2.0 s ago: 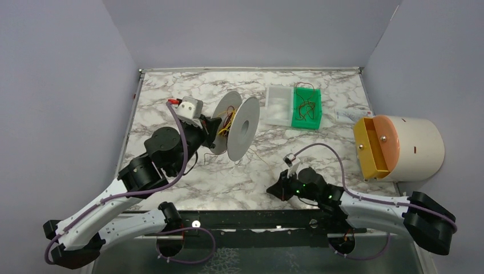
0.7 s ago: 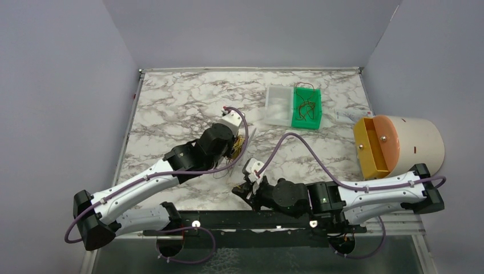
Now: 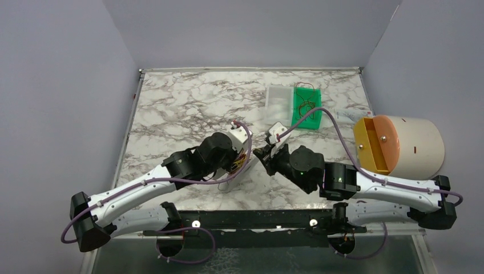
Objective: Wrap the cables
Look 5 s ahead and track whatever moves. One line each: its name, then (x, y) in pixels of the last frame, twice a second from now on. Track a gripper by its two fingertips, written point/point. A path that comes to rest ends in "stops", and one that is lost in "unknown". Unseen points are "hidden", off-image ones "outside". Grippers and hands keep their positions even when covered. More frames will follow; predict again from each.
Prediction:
grey spool with cables: (237, 163) (241, 171) (242, 176) (247, 174) (249, 174) (247, 179) (245, 183) (242, 183) (241, 183) (241, 187) (245, 192)
robot's left gripper: (237, 153)/(237, 153) (239, 161)/(239, 161) (238, 165)/(238, 165) (240, 163)/(240, 163) (243, 162)/(243, 162) (242, 168)/(242, 168) (240, 170)/(240, 170) (238, 169)/(238, 169) (236, 169)/(236, 169) (234, 176)/(234, 176) (239, 181)/(239, 181)
robot's right gripper: (254, 149)/(254, 149) (271, 139)/(271, 139) (274, 164)/(274, 164) (270, 179)/(270, 179) (268, 179)/(268, 179) (270, 179)/(271, 178) (271, 179)/(274, 175) (271, 180)/(276, 173) (276, 173)/(283, 166) (273, 186)/(277, 182) (273, 195)/(273, 193)

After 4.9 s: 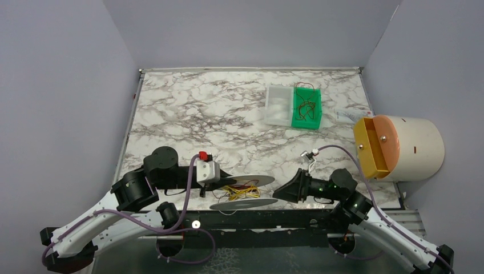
grey spool with cables: (244, 192) (252, 192) (254, 189) (256, 183) (258, 170) (259, 155) (258, 143) (258, 140) (258, 144) (255, 154) (254, 154)
robot's left gripper: (237, 181)/(237, 181) (247, 180)/(247, 180) (248, 179)/(248, 179) (245, 171)/(245, 171) (245, 158)/(245, 158) (241, 142)/(241, 142) (236, 130)/(236, 130) (237, 134)/(237, 134) (236, 140)/(236, 140) (235, 154)/(235, 154) (234, 160)/(234, 160)
robot's right gripper: (273, 195)/(274, 192) (274, 195)/(272, 194) (277, 195)/(277, 195) (276, 192)/(276, 192) (273, 188)/(273, 188) (268, 179)/(268, 179) (264, 167)/(264, 167) (261, 159)/(261, 159) (258, 159)/(258, 159) (258, 170)/(258, 170) (263, 178)/(263, 178)

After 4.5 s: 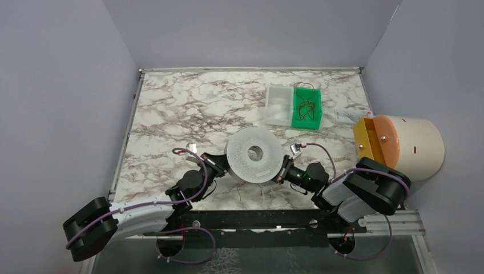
grey spool with cables: (255, 154) (254, 154) (253, 154) (253, 153) (259, 146) (262, 141) (262, 141) (262, 141) (262, 141) (262, 141) (255, 139)
robot's left gripper: (235, 154)/(235, 154) (234, 160)/(234, 160) (237, 155)/(238, 155) (233, 162)/(239, 160) (236, 167)/(244, 165) (227, 167)/(236, 165) (222, 164)/(232, 162) (219, 145)/(231, 145) (212, 127)/(228, 132) (204, 132)/(226, 141) (200, 132)/(223, 141)
robot's right gripper: (258, 170)/(258, 170) (263, 178)/(263, 178) (264, 174)/(264, 174) (264, 173)/(264, 173) (263, 169)/(264, 171) (269, 164)/(271, 166) (279, 168)/(282, 169) (285, 157)/(291, 157) (278, 145)/(292, 145) (270, 140)/(290, 143) (256, 142)/(274, 145)

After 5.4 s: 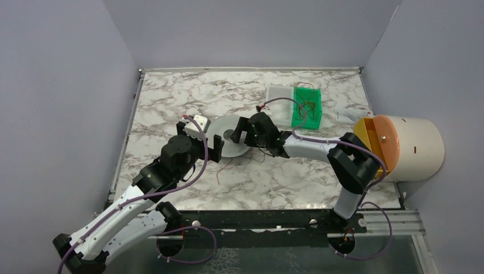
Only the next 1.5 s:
grey spool with cables: (229, 136) (218, 135) stops
robot's right gripper: (231, 137)/(249, 140) (223, 134)/(241, 136) (254, 130)/(274, 132) (286, 126)/(309, 125)

